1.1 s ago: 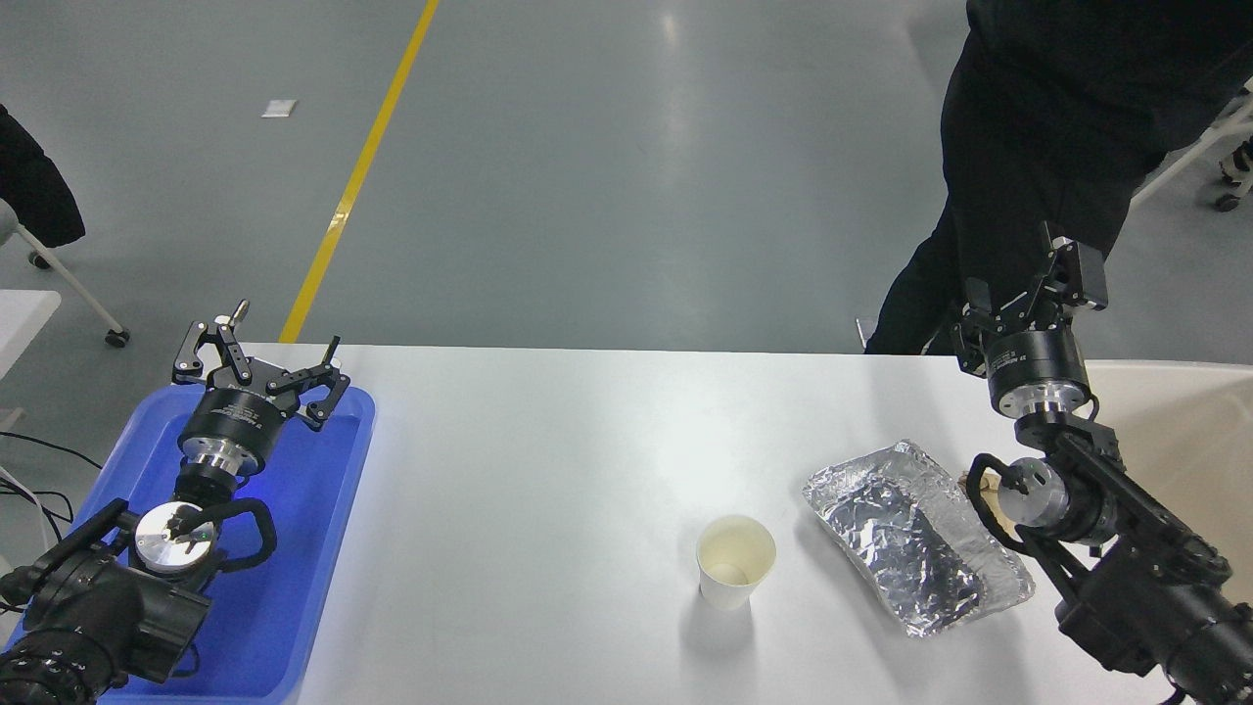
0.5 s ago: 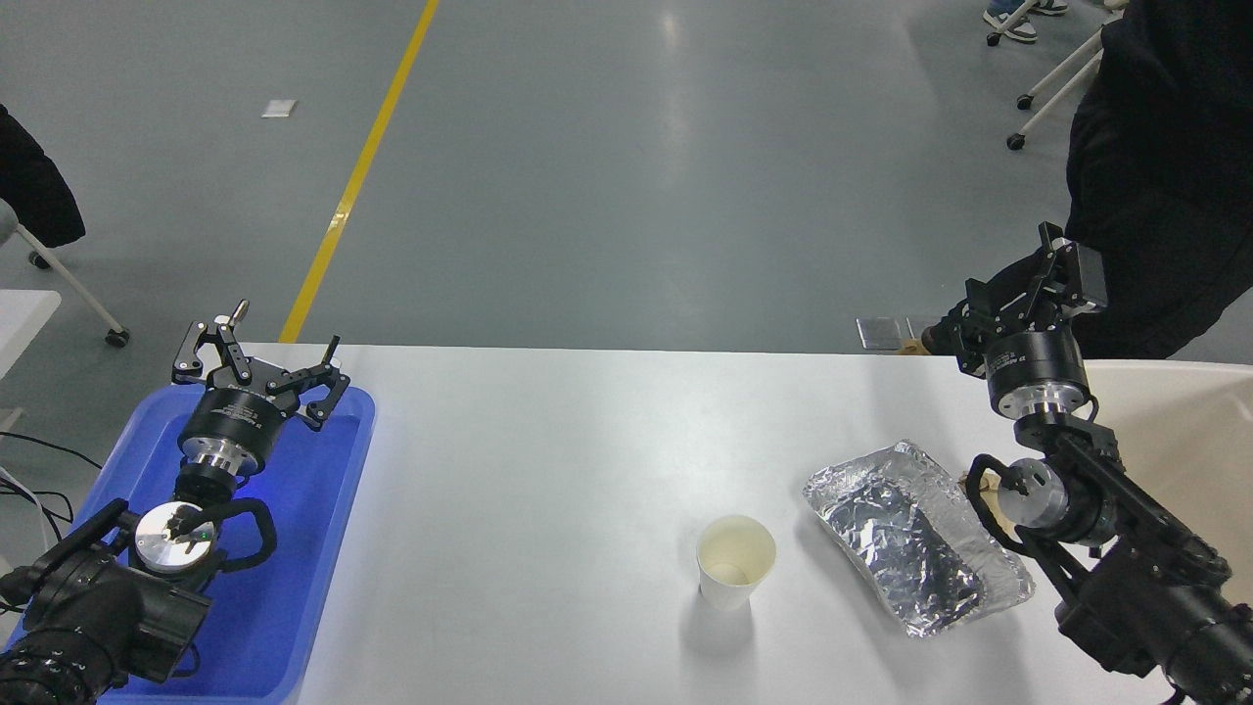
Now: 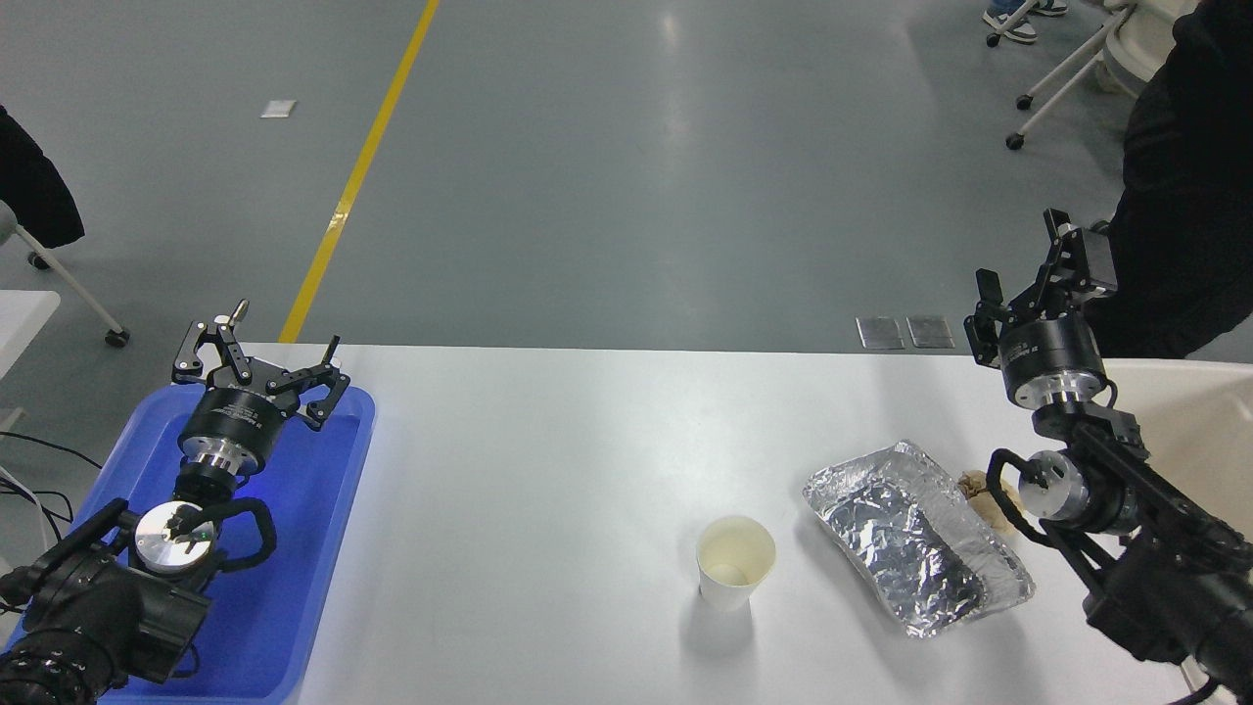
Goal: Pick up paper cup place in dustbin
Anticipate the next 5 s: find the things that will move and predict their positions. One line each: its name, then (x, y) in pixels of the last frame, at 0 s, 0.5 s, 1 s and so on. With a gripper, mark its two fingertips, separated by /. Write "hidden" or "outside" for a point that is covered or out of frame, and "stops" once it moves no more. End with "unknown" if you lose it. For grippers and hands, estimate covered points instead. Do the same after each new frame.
white paper cup: (734, 560) (734, 560) (734, 560) (734, 560) (734, 560) (734, 560) (734, 560) (734, 560) (734, 560) (739, 542) (753, 423)
robot's right gripper: (1047, 217)/(984, 272) (1007, 174)/(985, 245) (928, 146)/(973, 201) (871, 246)/(954, 260) (845, 398)/(937, 402) (817, 446)/(906, 449) (779, 507)/(862, 507) (741, 554)/(817, 553) (755, 565)/(785, 565) (766, 549)/(766, 549) (785, 419)/(785, 419)

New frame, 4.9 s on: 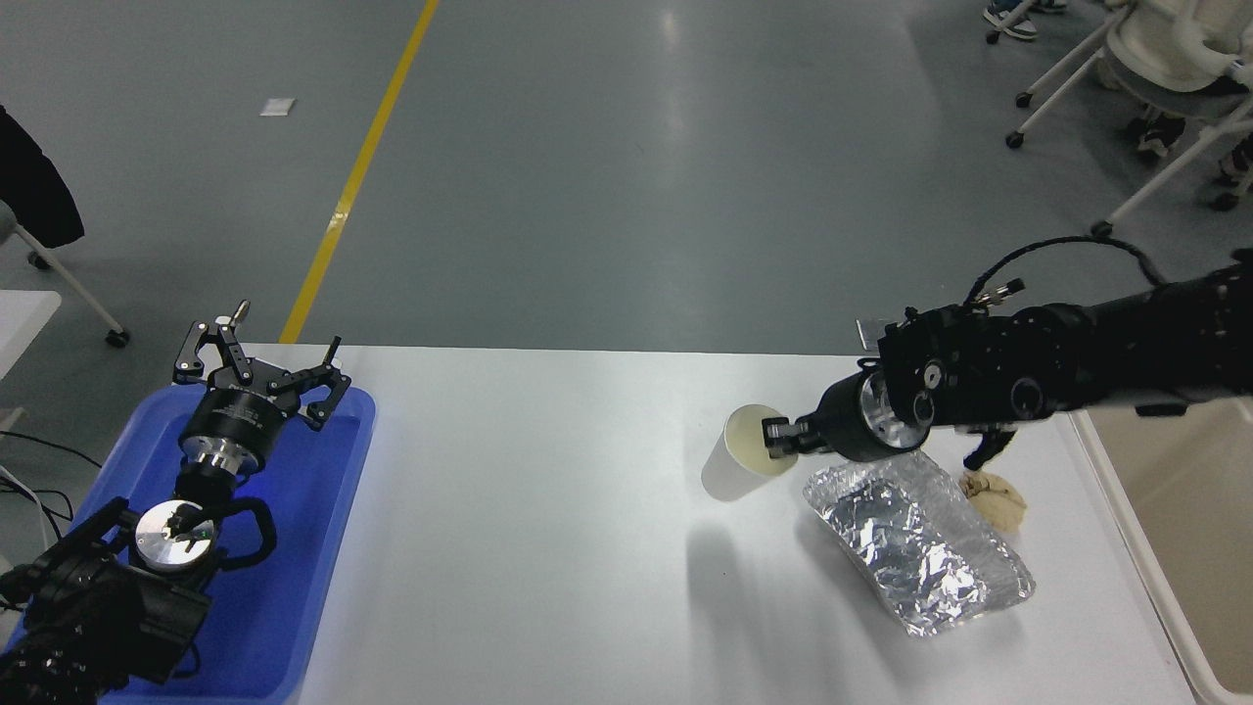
white paper cup: (746, 450) (794, 272) (930, 163) (1160, 178) hidden hidden hidden (1188, 580) hidden hidden hidden
robot's right gripper: (778, 451)/(778, 451) (833, 269)/(833, 269) (941, 163)/(941, 163) (1224, 182)/(1224, 182) outside outside outside outside (1222, 311)/outside (1042, 206)/(1109, 254) (947, 321)/(1033, 352)

